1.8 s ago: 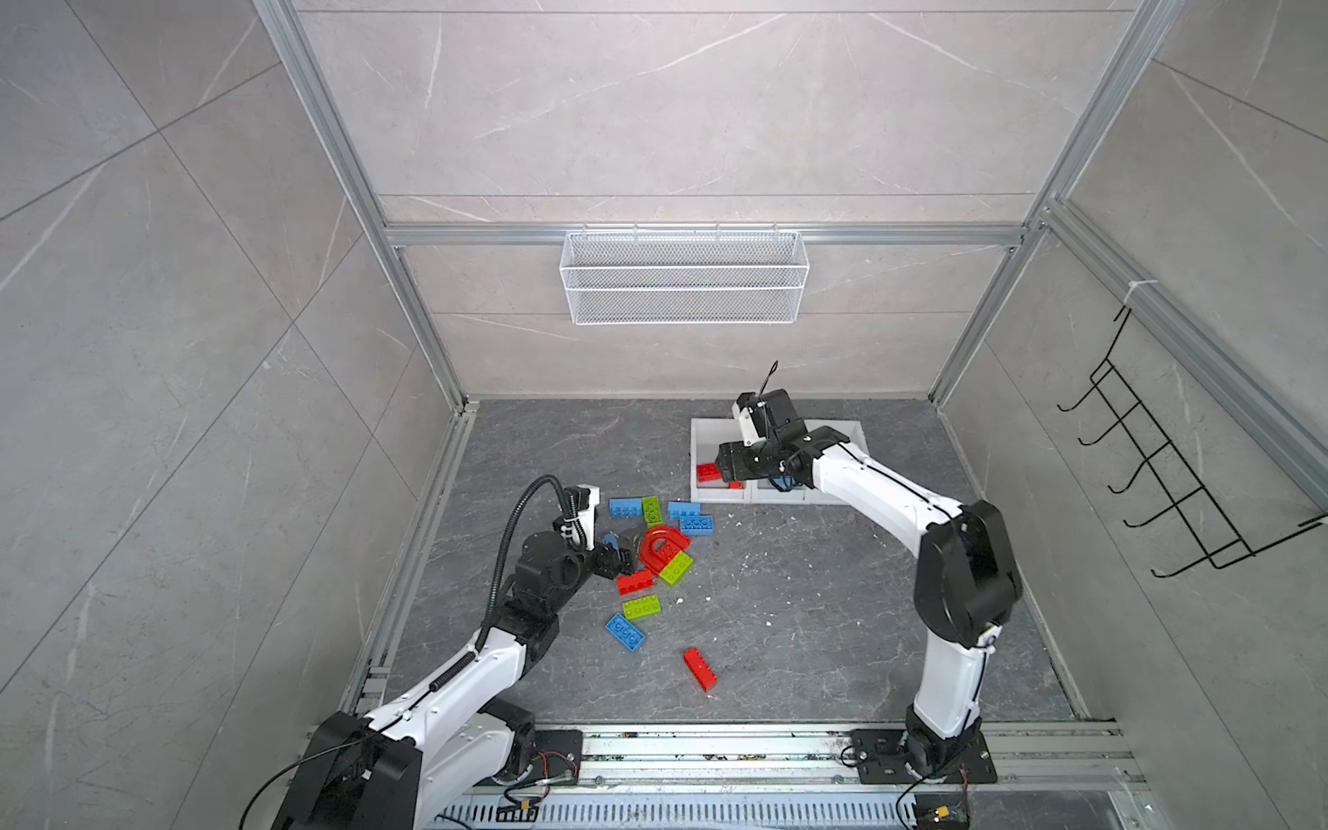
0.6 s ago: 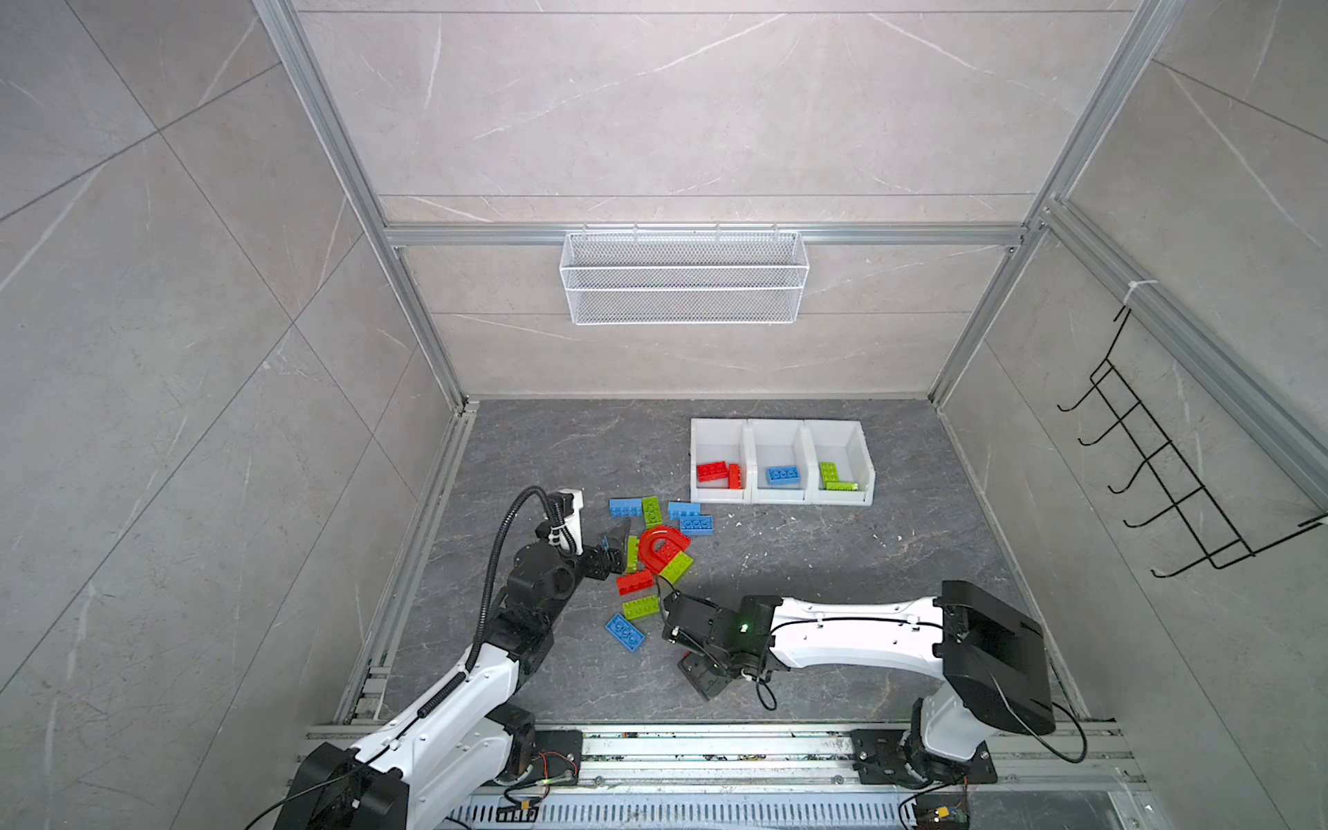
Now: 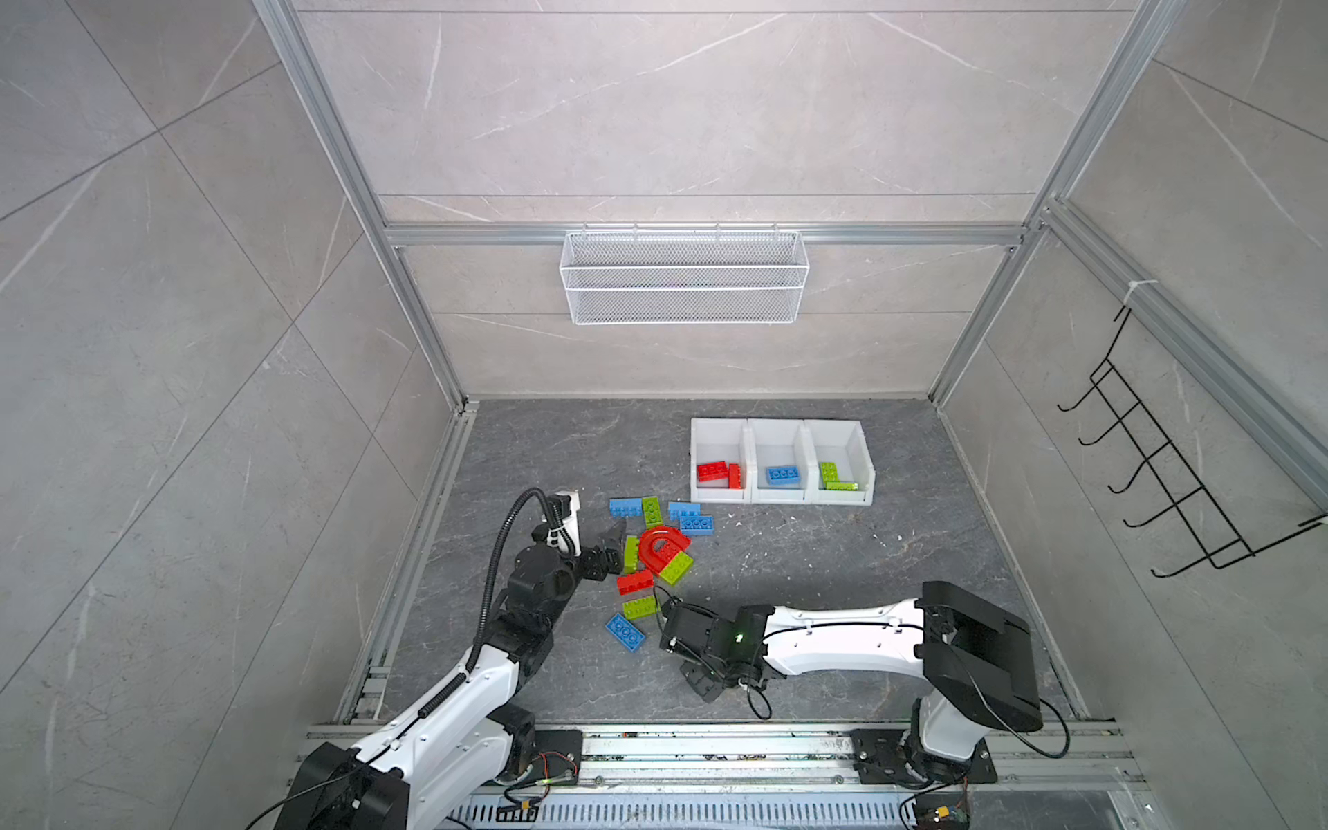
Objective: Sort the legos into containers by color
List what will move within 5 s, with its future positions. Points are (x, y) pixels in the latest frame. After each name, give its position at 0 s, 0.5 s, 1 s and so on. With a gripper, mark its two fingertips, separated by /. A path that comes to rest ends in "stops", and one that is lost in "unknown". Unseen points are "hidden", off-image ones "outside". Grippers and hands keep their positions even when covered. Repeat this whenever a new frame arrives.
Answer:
red rectangular brick: hidden (712, 571) (712, 526) (715, 471) stops
blue brick: (695, 523) (695, 523) (695, 523) (695, 523) (695, 523) (695, 523) (695, 523) (695, 523) hidden hidden (726, 519)
red arch piece: (662, 546) (662, 546) (662, 546) (662, 546) (662, 546) (662, 546) (662, 546) (662, 546) (666, 537) (669, 529) (687, 536)
robot's right gripper: (699, 672)/(709, 661) (707, 595)/(718, 589) (708, 530)/(719, 526) (708, 475)/(719, 474) (700, 457)/(731, 455) (697, 518)/(731, 502) (693, 550)/(729, 533) (690, 536)/(732, 535) (671, 525)/(711, 527) (687, 523)/(724, 526) (724, 531)/(767, 538)

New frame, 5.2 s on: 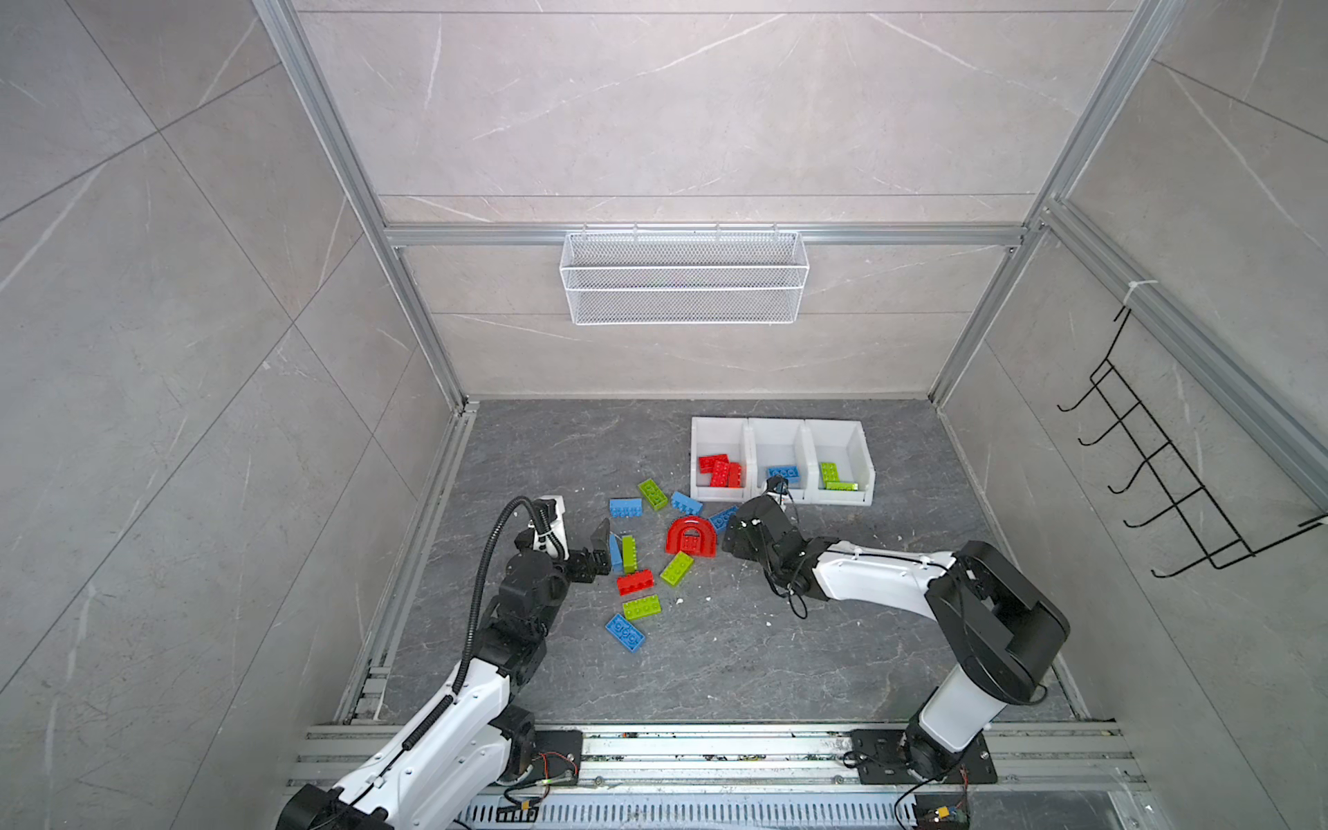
robot's right gripper: (728, 525)/(768, 533) (712, 520)/(752, 527) (729, 519)/(767, 528) (751, 529)/(798, 536) (731, 526)/(776, 524) (734, 527)/(778, 524) (730, 520)/(768, 517) (741, 531)/(773, 527) (749, 536)/(783, 533) (733, 524)/(767, 523) (753, 528)/(774, 528)

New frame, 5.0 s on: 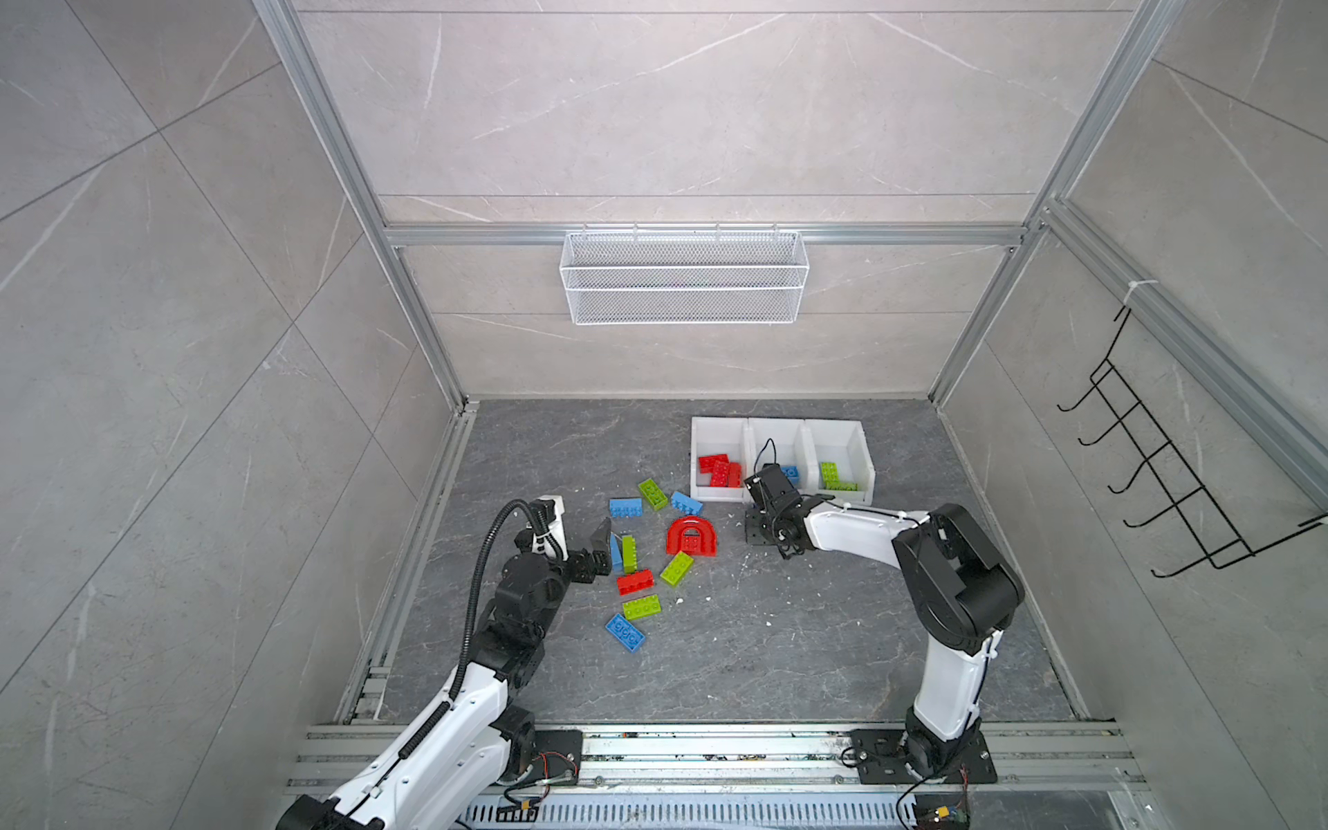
blue brick: hidden (770, 517) (791, 463) (779, 449) stops
red arch piece: (691, 537) (691, 537) (691, 537) (691, 537) (691, 537) (691, 537) (691, 537) (691, 537) (691, 537) (706, 542) (727, 548)
robot's right gripper: (753, 528)/(774, 528) (764, 532)/(780, 532) (784, 478)/(799, 479) (772, 462)/(786, 463) (763, 455)/(778, 456) (766, 454)/(794, 456) (677, 545)/(710, 539) (694, 522)/(729, 520) (690, 534)/(724, 529) (702, 537)/(736, 531) (742, 557)/(778, 549)

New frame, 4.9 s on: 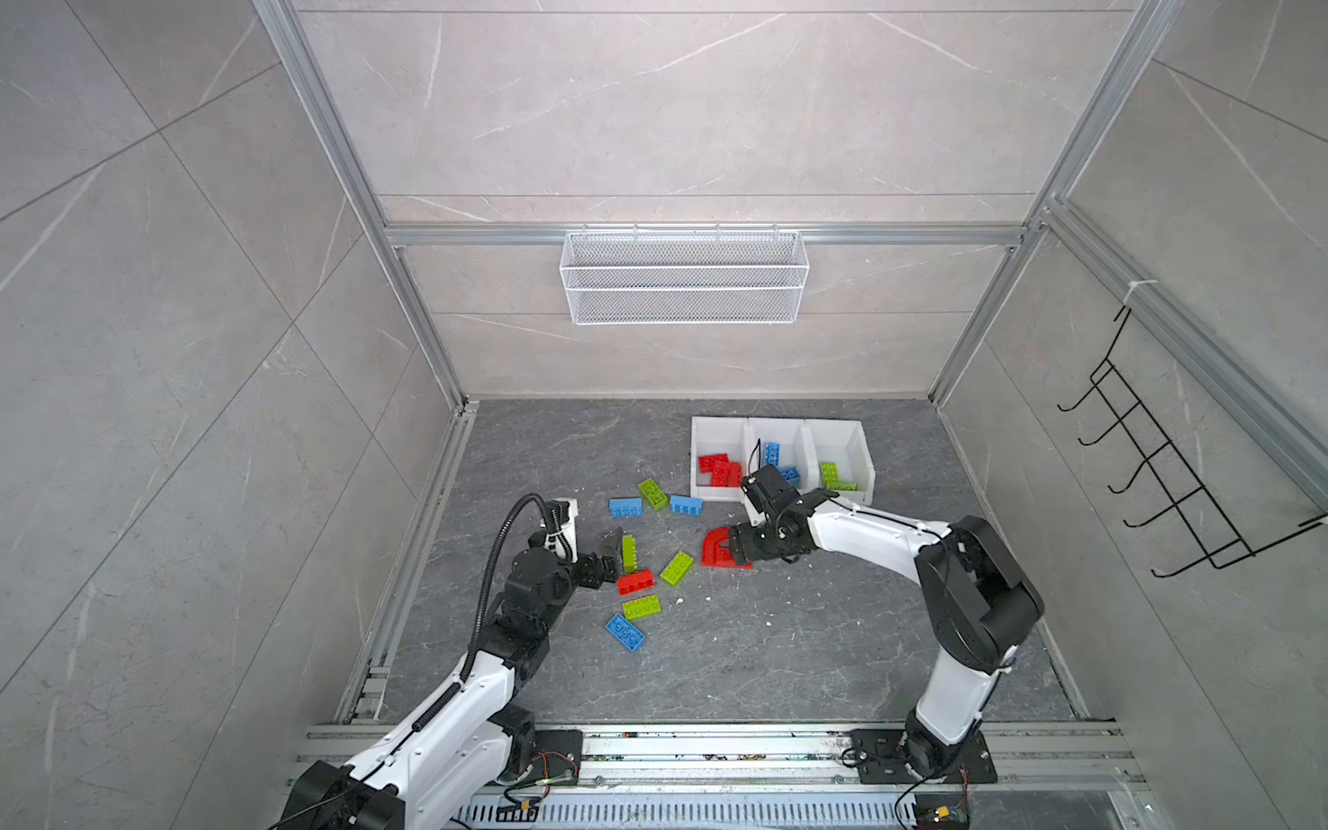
red arch piece: (726, 548) (728, 550) (728, 550) (732, 555) (736, 571) (739, 575) (739, 575) (739, 579) (735, 569) (728, 448) (718, 452)
robot's right gripper: (732, 553)/(768, 545) (736, 571)/(770, 553) (704, 567)/(733, 551) (704, 561)/(731, 551) (709, 583)/(735, 572) (719, 585)/(745, 567) (720, 588)/(742, 568) (724, 590)/(738, 576) (721, 572)/(734, 562) (714, 455)/(728, 451) (704, 457)/(717, 455)

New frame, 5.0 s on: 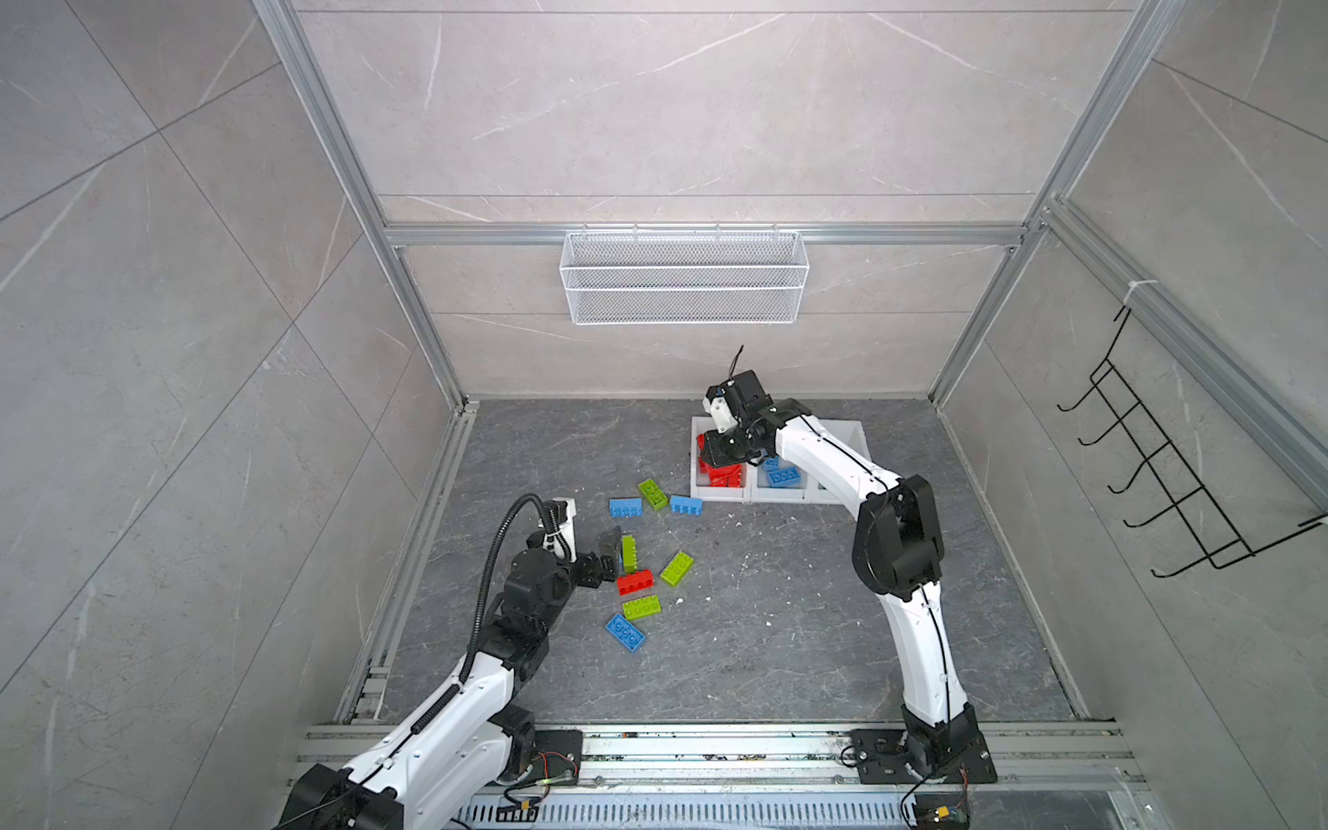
blue brick: (685, 504) (685, 504) (685, 504) (685, 504) (688, 511) (687, 511) (687, 510) (687, 510) (689, 510) (712, 483) (760, 450)
robot's right gripper: (704, 457)/(717, 455) (703, 457)/(729, 453) (670, 481)/(696, 464) (648, 513)/(671, 490) (645, 523)/(668, 499) (671, 561)/(692, 538) (683, 534)/(712, 514) (684, 527)/(707, 512) (685, 521)/(698, 513) (702, 510)/(712, 504) (764, 452)/(774, 451)

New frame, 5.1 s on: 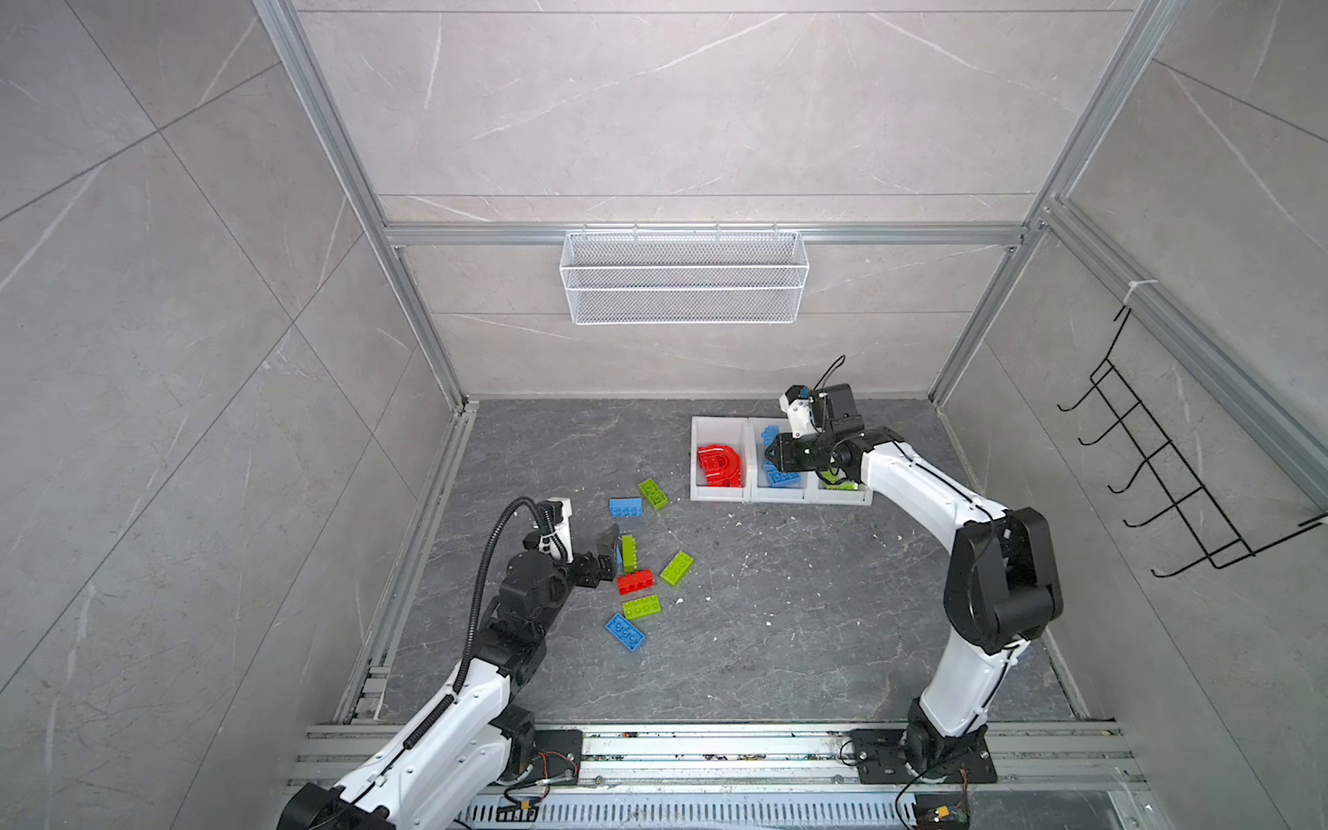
green brick: (676, 566) (676, 566) (676, 566) (676, 566) (676, 566) hidden hidden hidden (778, 471) (823, 449) hidden
robot's right gripper: (767, 454)/(777, 454) (769, 457)/(789, 457) (764, 448)/(797, 447) (691, 550)/(724, 529) (668, 592)/(699, 560) (668, 593)/(699, 560) (668, 583)/(690, 560) (691, 552)/(716, 535) (754, 487)/(782, 485) (816, 449)/(844, 456) (822, 445)/(851, 453)

